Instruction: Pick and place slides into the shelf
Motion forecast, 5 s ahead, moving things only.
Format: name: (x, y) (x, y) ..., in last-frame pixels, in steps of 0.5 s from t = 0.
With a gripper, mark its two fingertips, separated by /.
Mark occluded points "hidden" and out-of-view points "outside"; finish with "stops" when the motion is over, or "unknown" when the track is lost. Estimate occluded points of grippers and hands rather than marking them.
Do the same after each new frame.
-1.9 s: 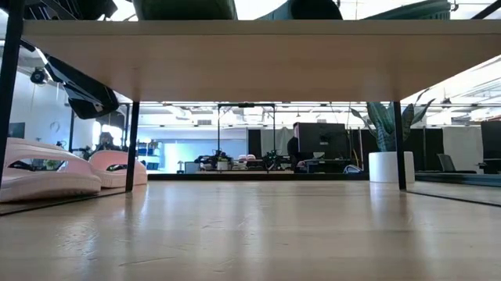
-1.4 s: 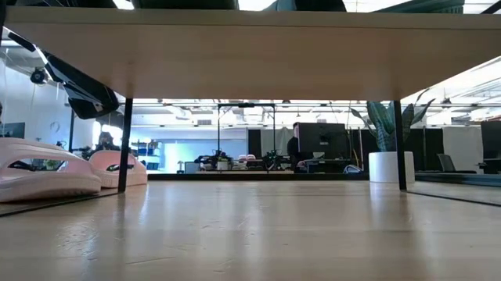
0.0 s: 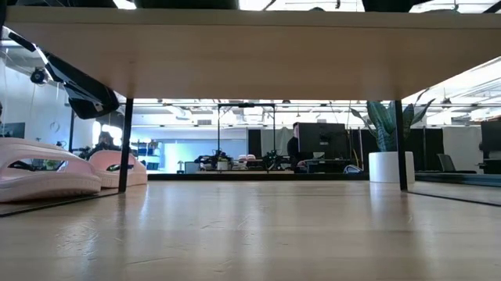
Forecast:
wooden shelf with black metal frame: (258, 67) (260, 59) (261, 59) (267, 55) (267, 55) (284, 53) stops
left gripper: (118, 106)/(88, 118) (118, 107)/(88, 119) (118, 107)/(88, 119) (118, 107)/(88, 119) (117, 107)/(86, 119) (110, 76)/(85, 86) outside outside outside outside outside

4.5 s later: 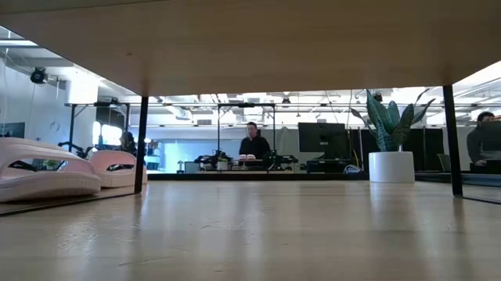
wooden shelf with black metal frame: (285, 52) (285, 52) (285, 52) (285, 52) (285, 52) (285, 52) (285, 52) (286, 52) (294, 47) stops

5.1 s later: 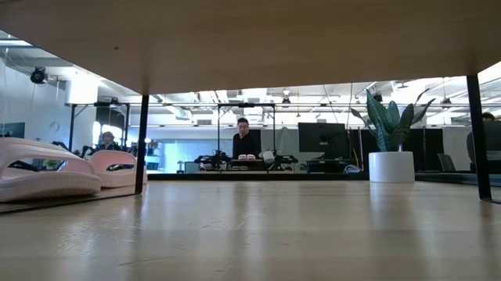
wooden shelf with black metal frame: (294, 47) (294, 47) (294, 47) (294, 47) (294, 47) (294, 47) (285, 61) (276, 75) (271, 87) (277, 90) (282, 92)
left gripper: outside outside outside outside outside outside outside outside (122, 65)/(100, 77) (105, 56)/(81, 67) (90, 50)/(65, 61)

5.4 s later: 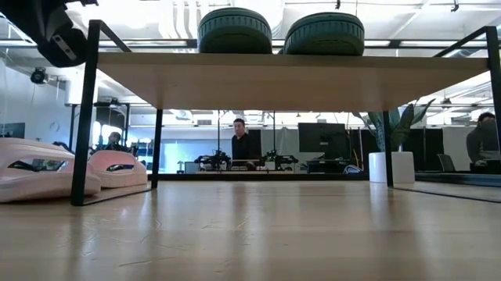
black slide sandal: hidden hidden hidden hidden hidden hidden (103, 27) (124, 86) (139, 105) (100, 117) (88, 121)
left gripper: (88, 57)/(61, 67) (85, 68)/(57, 74) (85, 71)/(64, 84) (85, 74)/(70, 94) (86, 74)/(73, 95) (90, 72)/(78, 89) (93, 71)/(80, 86) (94, 69)/(80, 85) (102, 62)/(86, 78) (86, 70)/(70, 86) (86, 66)/(70, 82)

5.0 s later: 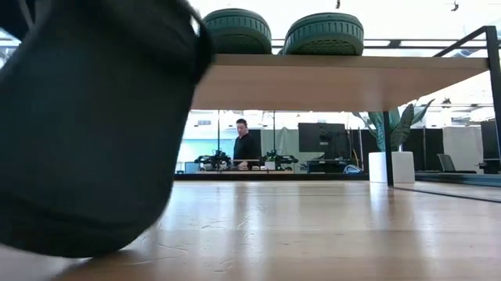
wooden shelf with black metal frame: (282, 92) (282, 92) (282, 92) (282, 92) (296, 91) (308, 90) (309, 93) (309, 97) (309, 98) (315, 100) (315, 100)
green slide sandal: (235, 36) (235, 36) (235, 36) (235, 36) (257, 34) (278, 33) (275, 40) (271, 47) (270, 50) (273, 53) (273, 53)
green slide sandal: (323, 38) (323, 38) (323, 38) (323, 38) (339, 38) (354, 39) (348, 44) (343, 48) (341, 50) stops
black slide sandal: (88, 121) (79, 130) (75, 134) (76, 134) (105, 141) (134, 153) (148, 174) (162, 196) (168, 202) (238, 199) (412, 188)
left gripper: (86, 66)/(70, 82) (83, 69)/(68, 85) (82, 70)/(67, 86) (84, 74)/(68, 90) (103, 77)/(87, 94) (107, 55)/(80, 88) (104, 59)/(72, 91) (101, 63)/(63, 95) (114, 136)/(88, 156) (205, 181)/(187, 191) (327, 179)/(313, 191)

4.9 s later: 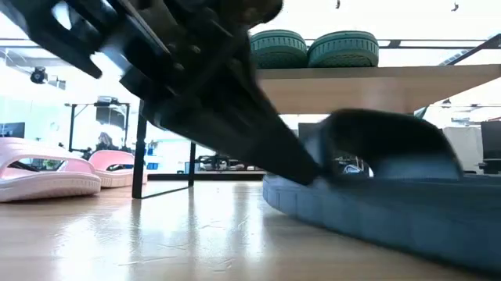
black slide sandal: (407, 187) (431, 190) (431, 188) (434, 188) (438, 188) (441, 183) (442, 173) (461, 155) (494, 150) (494, 173) (487, 180)
left gripper: (323, 172)/(308, 184) (344, 209)/(333, 217) (332, 195)/(324, 202) (244, 147)/(237, 154) (157, 99)/(150, 106) (120, 79)/(113, 85) (105, 72)/(98, 77) (109, 74)/(103, 80) (115, 76)/(108, 81) (114, 76)/(107, 81) (104, 78)/(96, 83)
right gripper: outside outside outside outside (487, 76)/(499, 83) (452, 122)/(473, 129) (430, 149)/(459, 158) (438, 139)/(466, 148) outside outside outside

